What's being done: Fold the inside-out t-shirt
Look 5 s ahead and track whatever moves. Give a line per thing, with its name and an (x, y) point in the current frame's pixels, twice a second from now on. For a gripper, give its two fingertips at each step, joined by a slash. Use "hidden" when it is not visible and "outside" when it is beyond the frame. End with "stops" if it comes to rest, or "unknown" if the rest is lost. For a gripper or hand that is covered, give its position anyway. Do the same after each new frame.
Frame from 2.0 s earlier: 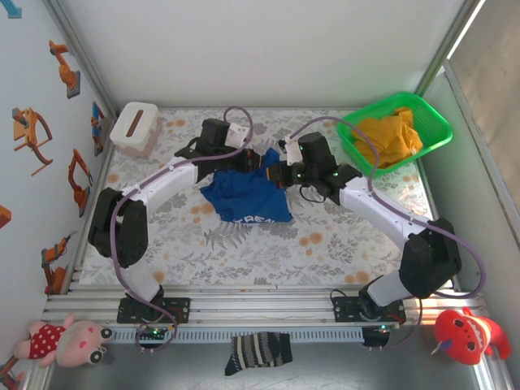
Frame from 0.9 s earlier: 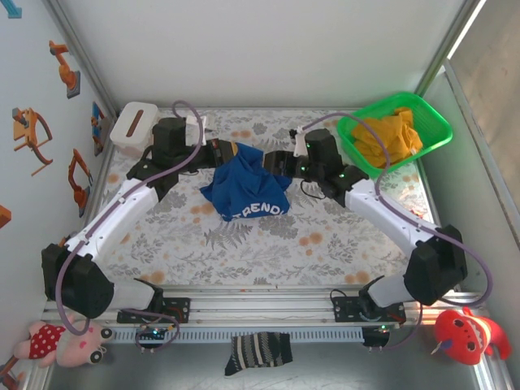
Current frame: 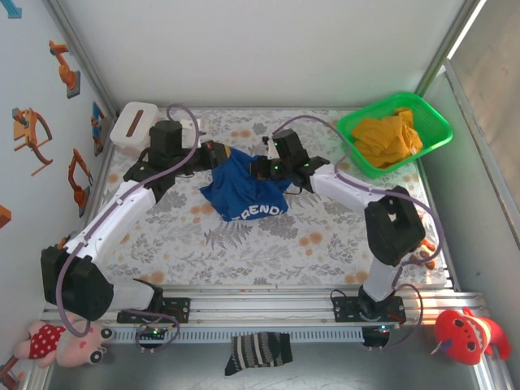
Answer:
blue t-shirt: (246, 186) (246, 187) (246, 187) (246, 187) (247, 185) (249, 182) (249, 181) (249, 181) (249, 179) (249, 184) (242, 171)
robot's left gripper: (229, 151)/(229, 151) (217, 153)/(223, 151) (221, 161)/(230, 159) (234, 171)/(242, 170) (243, 150)/(243, 150) (235, 135)/(235, 135) (236, 135)/(236, 135) (238, 136)/(238, 136) (232, 130)/(232, 130) (220, 136)/(229, 125) (208, 175)/(225, 166)
robot's right gripper: (251, 169)/(251, 169) (249, 161)/(249, 161) (257, 160)/(257, 160) (257, 159)/(257, 159) (262, 160)/(262, 160) (278, 155)/(286, 159) (242, 158)/(252, 158) (253, 145)/(255, 145) (258, 143)/(258, 143) (272, 143)/(272, 143) (270, 130)/(270, 130)

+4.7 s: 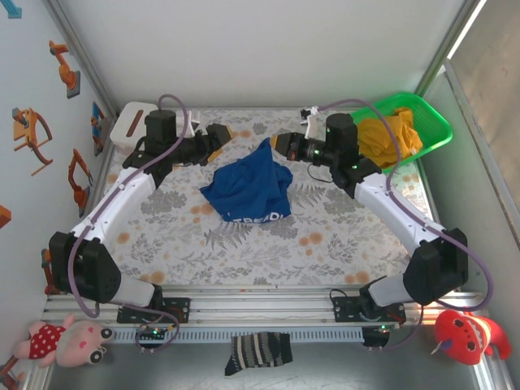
blue t-shirt: (249, 186) (236, 161) (223, 136) (220, 122) (254, 150) (242, 168) (233, 174) (233, 174) (236, 171) (245, 163) (259, 154)
robot's left gripper: (222, 148)/(233, 138) (208, 194)/(228, 189) (232, 165)/(232, 165) (212, 105)/(212, 105) (227, 126)/(227, 126) (196, 146)/(209, 136) (217, 157)/(234, 150) (215, 190)/(234, 183) (230, 202)/(252, 200) (240, 190)/(264, 190) (243, 171)/(243, 171)
robot's right gripper: (271, 141)/(271, 141) (271, 110)/(271, 110) (283, 93)/(283, 93) (354, 24)/(354, 24) (285, 146)/(294, 151) (289, 158)/(300, 161) (271, 167)/(282, 171) (258, 171)/(260, 172) (258, 129)/(258, 129) (266, 111)/(266, 111) (321, 79)/(321, 79)

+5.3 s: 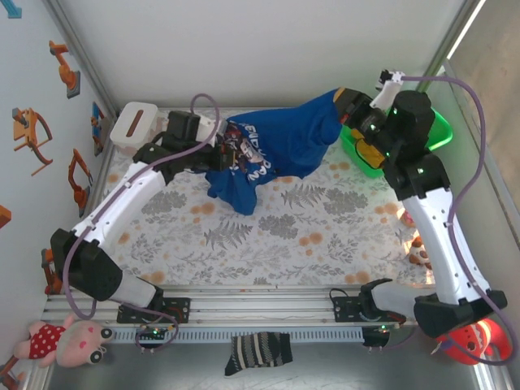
blue t-shirt: (266, 148) (260, 188) (260, 191) (260, 194) (260, 195) (260, 193) (259, 191) (254, 189) (251, 186) (252, 187) (261, 167)
robot's left gripper: (234, 157)/(234, 157) (209, 149)/(221, 146) (208, 185)/(228, 186) (209, 199)/(231, 204) (236, 192)/(241, 195) (247, 167)/(247, 167) (246, 168)/(246, 168) (222, 147)/(222, 147) (205, 153)/(225, 152) (218, 181)/(241, 184) (231, 142)/(231, 142)
robot's right gripper: (338, 92)/(338, 92) (338, 136)/(338, 136) (290, 161)/(304, 164) (262, 203)/(276, 200) (275, 199)/(290, 197) (264, 201)/(276, 200) (249, 196)/(261, 197) (259, 179)/(259, 179) (280, 175)/(280, 175) (282, 177)/(282, 177) (314, 156)/(315, 156)

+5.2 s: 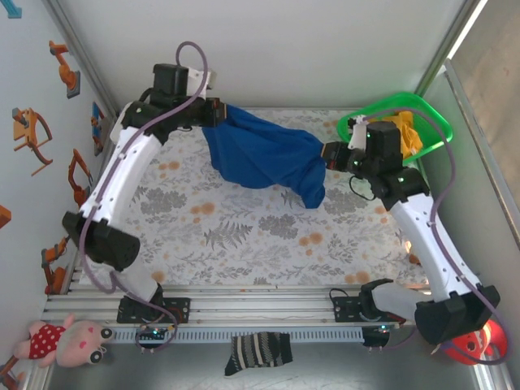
blue t-shirt: (267, 154) (264, 194) (265, 196) (264, 192) (262, 187) stops
robot's left gripper: (225, 111)/(225, 112) (232, 184)/(232, 184) (240, 181)/(240, 181) (240, 179)/(241, 179) (241, 175)/(241, 175) (223, 169)/(223, 169) (210, 182)/(227, 181) (230, 181)/(247, 189) (242, 177)/(252, 184) (253, 172)/(253, 172) (254, 165)/(254, 165)
robot's right gripper: (324, 150)/(324, 150) (314, 188)/(326, 192) (262, 191)/(263, 191) (239, 190)/(252, 194) (243, 180)/(256, 186) (266, 181)/(266, 182) (263, 188)/(263, 188) (263, 187)/(263, 187) (263, 188)/(263, 188) (272, 181)/(272, 181) (273, 179)/(283, 181)

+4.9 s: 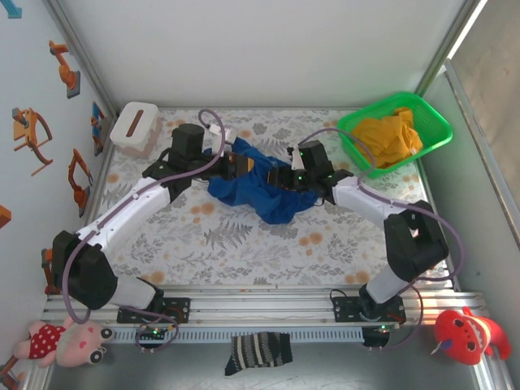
robot's left gripper: (252, 164)/(252, 164) (255, 163)/(255, 163) (255, 162)/(255, 162) (238, 157)/(238, 157) (229, 161)/(241, 159) (241, 184)/(258, 184) (258, 183)/(258, 183) (249, 164)/(249, 164) stops
robot's right gripper: (269, 178)/(277, 180) (281, 176)/(286, 176) (255, 181)/(261, 182) (265, 171)/(265, 171) (272, 168)/(272, 168) (272, 168)/(272, 168) (277, 165)/(277, 165) (284, 191)/(287, 192) (283, 180)/(292, 181) (259, 174)/(267, 173) (256, 168)/(257, 168)

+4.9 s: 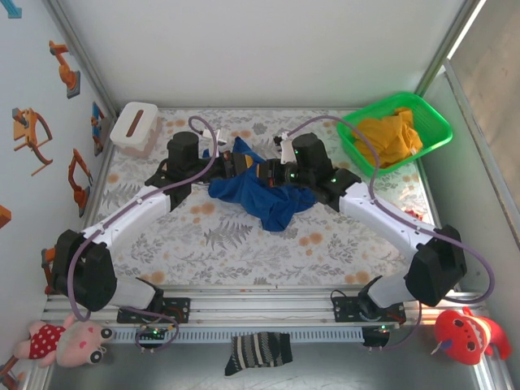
robot's left gripper: (252, 162)/(252, 162) (237, 163)/(249, 160) (240, 169)/(254, 172) (250, 172)/(265, 175) (258, 168)/(258, 168) (249, 160)/(249, 160) (252, 162)/(252, 162) (244, 165)/(244, 165) (231, 171)/(242, 171) (230, 161)/(244, 162) (250, 160)/(252, 160)
robot's right gripper: (257, 170)/(257, 170) (261, 153)/(261, 153) (260, 152)/(261, 152) (256, 149)/(256, 149) (255, 148)/(256, 148) (273, 161)/(284, 161) (261, 161)/(272, 160) (268, 158)/(268, 158) (271, 152)/(272, 152) (269, 155)/(269, 155) (269, 157)/(269, 157)

